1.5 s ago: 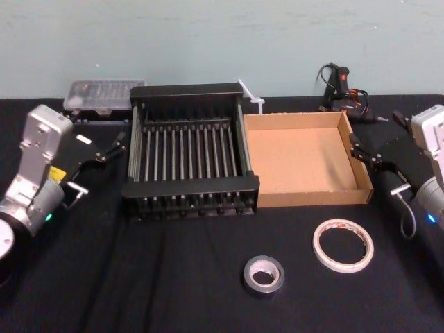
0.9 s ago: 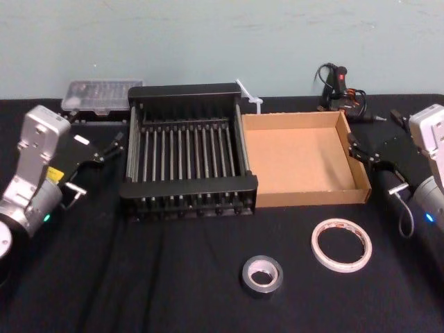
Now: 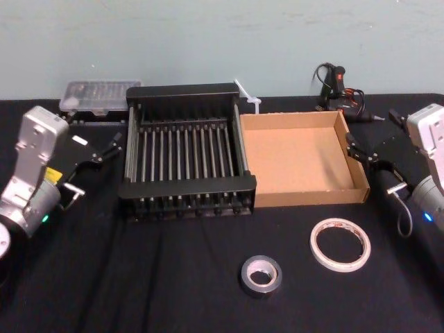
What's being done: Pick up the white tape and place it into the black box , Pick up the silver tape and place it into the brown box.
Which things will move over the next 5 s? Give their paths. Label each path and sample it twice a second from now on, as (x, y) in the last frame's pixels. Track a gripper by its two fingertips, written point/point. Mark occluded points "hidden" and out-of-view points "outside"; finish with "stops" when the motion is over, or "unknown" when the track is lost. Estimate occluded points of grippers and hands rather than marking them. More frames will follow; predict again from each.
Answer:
robot's right gripper: (352, 134)/(393, 114) (358, 129)/(400, 110) (368, 149)/(411, 129) (357, 205)/(397, 183) (348, 232)/(384, 211) (342, 235)/(377, 217) (339, 236)/(374, 219) (338, 238)/(373, 221) stops

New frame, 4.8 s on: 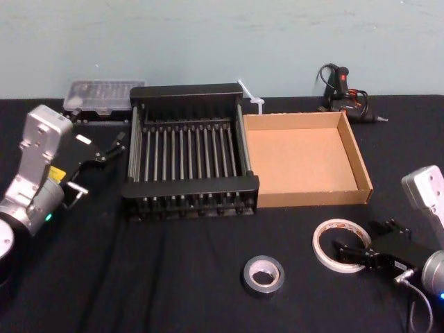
white tape roll: (342, 246) (341, 247) (341, 249) (339, 248) (337, 241) (330, 224) (315, 191) (300, 158) (275, 138) (244, 127) (227, 123)
robot's right gripper: (338, 241)/(372, 223) (342, 238)/(367, 225) (351, 235)/(360, 230) (354, 234)/(359, 232) (354, 232)/(358, 230) (356, 204)/(361, 201) (349, 165)/(353, 163) (325, 137)/(329, 135) (291, 117)/(295, 115) (258, 106)/(262, 103) (239, 103)/(242, 101)

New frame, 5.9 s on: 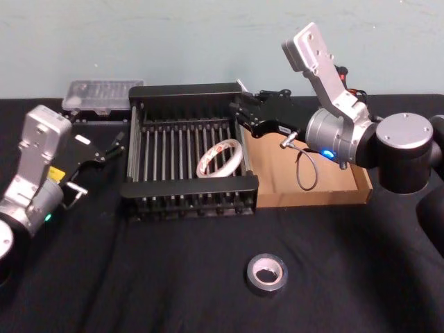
robot's right gripper: (234, 105)/(243, 97) (225, 111)/(250, 91) (224, 115)/(254, 89) (248, 127)/(279, 99) (267, 176)/(297, 147) (262, 230)/(288, 199) (263, 253)/(286, 219) (262, 265)/(284, 230) (262, 269)/(284, 235) (261, 269)/(283, 236) (263, 266)/(281, 238)

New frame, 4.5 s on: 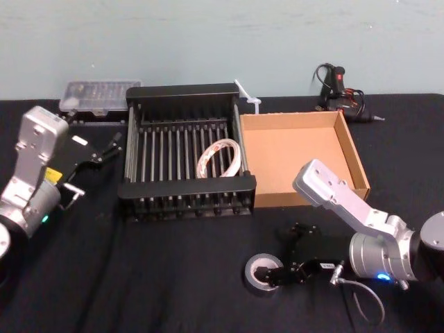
silver tape roll: (264, 275) (266, 272) (268, 269) (268, 268) (275, 254) (290, 218) (306, 183) (315, 161) (316, 160) (315, 173) (315, 173)
robot's right gripper: (261, 269)/(283, 236) (263, 266)/(281, 238) (269, 258)/(276, 246) (272, 255)/(276, 249) (272, 248)/(275, 242) (298, 194)/(303, 190) (317, 159)/(323, 155) (322, 149)/(328, 146) (322, 149)/(328, 146) (313, 153)/(332, 143) (306, 157)/(340, 139)

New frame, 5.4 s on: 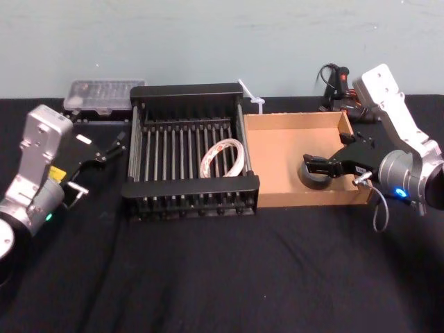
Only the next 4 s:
robot's right gripper: (306, 157)/(340, 139) (322, 132)/(361, 112) (349, 132)/(393, 113) (356, 141)/(401, 124) stops

